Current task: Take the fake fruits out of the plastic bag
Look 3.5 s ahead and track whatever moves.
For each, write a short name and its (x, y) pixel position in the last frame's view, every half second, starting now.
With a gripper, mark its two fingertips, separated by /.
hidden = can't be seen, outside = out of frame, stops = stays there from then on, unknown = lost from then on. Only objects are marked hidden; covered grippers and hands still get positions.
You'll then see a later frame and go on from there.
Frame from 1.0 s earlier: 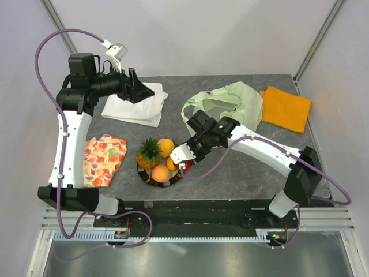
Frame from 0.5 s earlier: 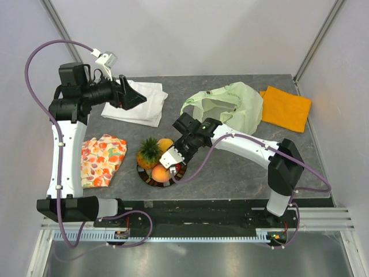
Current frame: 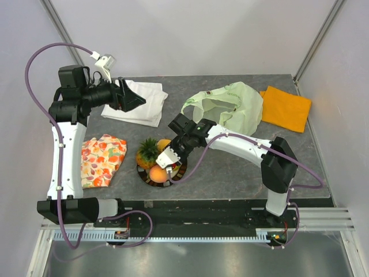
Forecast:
pale green plastic bag: (226, 109) (226, 109) (226, 109) (226, 109) (227, 110) (232, 108) (242, 96) (231, 116)
robot's left gripper: (133, 95)/(145, 100) (134, 96)/(146, 101) (137, 96)/(147, 100) (138, 96)/(148, 100) (139, 95)/(148, 99) (139, 94)/(148, 98) (132, 95)/(145, 98) (116, 100)/(134, 100)
robot's right gripper: (178, 155)/(172, 149) (176, 153)/(170, 146) (178, 155)/(168, 145) (180, 157)/(168, 142) (193, 150)/(183, 134) (212, 136)/(209, 118) (204, 104)/(216, 87) (223, 90)/(245, 81)

